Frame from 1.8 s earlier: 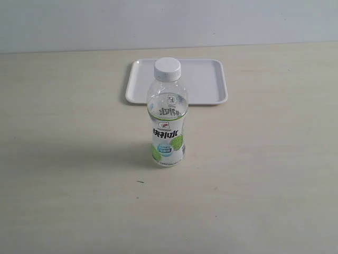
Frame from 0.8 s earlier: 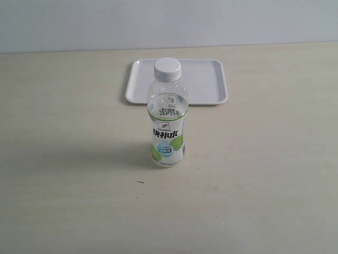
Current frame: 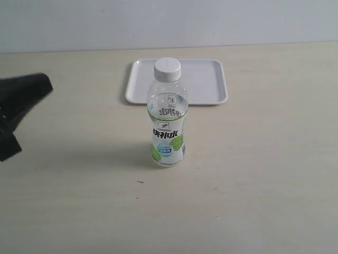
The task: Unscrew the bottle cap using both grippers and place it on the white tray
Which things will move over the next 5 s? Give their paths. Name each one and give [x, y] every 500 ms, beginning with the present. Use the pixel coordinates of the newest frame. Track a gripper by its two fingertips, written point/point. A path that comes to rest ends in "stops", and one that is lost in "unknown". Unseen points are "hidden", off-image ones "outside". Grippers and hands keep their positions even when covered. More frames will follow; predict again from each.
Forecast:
clear plastic bottle: [168, 120] [168, 120] [168, 120] [168, 120] [168, 120] [169, 121] [170, 124] stops
white bottle cap: [167, 69] [167, 69] [167, 69] [168, 70] [168, 70] [169, 72] [170, 74] [175, 76] stops
robot's left gripper: [51, 83]/[51, 83] [96, 135]/[98, 137] [110, 115]/[128, 148] [152, 113]/[168, 150] [177, 117]/[194, 154] [180, 122]/[190, 144] [181, 124]/[190, 146] [182, 126]/[190, 150] stops
robot's right gripper: outside outside outside outside outside outside outside outside outside outside [219, 17]/[219, 17]

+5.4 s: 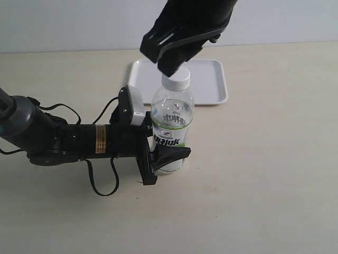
white bottle cap: [176, 78] [177, 80] [177, 80] [177, 80] [176, 80] [172, 81] [172, 80] [172, 79] [171, 78] [169, 72] [172, 75]
robot's right gripper: [163, 72]/[182, 56] [160, 83]/[183, 62] [165, 80]/[188, 60] [165, 84]/[188, 63] [166, 83]/[185, 66] [157, 86]/[176, 70] [160, 85]/[178, 68] [164, 87]/[177, 66] [171, 90]/[171, 65] [176, 78]/[170, 69] [184, 87]/[169, 54]

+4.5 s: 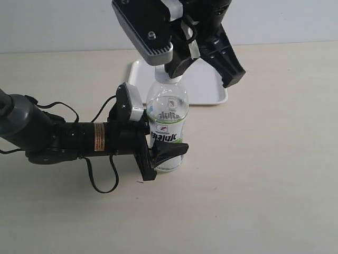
white bottle cap: [168, 71] [172, 76] hidden hidden [173, 76] hidden hidden hidden [174, 76] stops
robot's right gripper: [175, 76]/[172, 71] [183, 87]/[170, 52] [163, 89]/[179, 59] [167, 88]/[184, 59] [168, 89]/[185, 61] [170, 89]/[183, 65] [168, 91]/[183, 65] [164, 83]/[180, 58] [163, 83]/[177, 60] [163, 82]/[176, 62] [164, 85]/[170, 62]

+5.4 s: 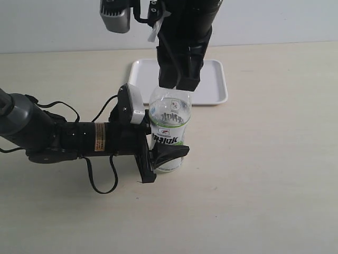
white bottle cap: hidden [172, 70] [174, 77] stops
robot's right gripper: [166, 85]/[165, 61] [168, 76]/[165, 64] [161, 82]/[177, 50] [157, 78]/[182, 55] [161, 87]/[186, 64] [166, 81]/[187, 60] [166, 81]/[187, 60] [165, 88]/[185, 66] [166, 86]/[181, 67] [173, 90]/[171, 65] [180, 90]/[164, 66]

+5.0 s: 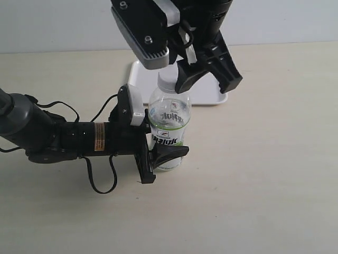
robot's right gripper: [180, 90]/[164, 66] [182, 88]/[161, 67] [168, 97]/[169, 61] [155, 91]/[180, 67] [159, 86]/[179, 70] [161, 86]/[179, 69] [168, 90]/[171, 66] [178, 90]/[163, 66] [183, 87]/[159, 67] [185, 83]/[157, 68] [185, 82]/[156, 69]

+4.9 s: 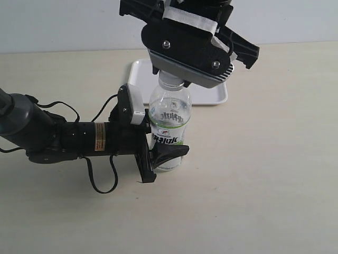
white bottle cap: [172, 73] [174, 74] [175, 74] hidden [175, 74] [174, 74] [174, 76] [172, 77] [172, 77] [172, 59] [226, 41]
robot's right gripper: [185, 82]/[156, 69] [190, 88]/[146, 65] [176, 98]/[160, 57] [154, 93]/[180, 63] [151, 88]/[186, 66] [159, 83]/[182, 69] [163, 86]/[179, 66] [171, 90]/[170, 65] [184, 84]/[157, 66] [186, 69]/[157, 48] [224, 56]/[224, 31]

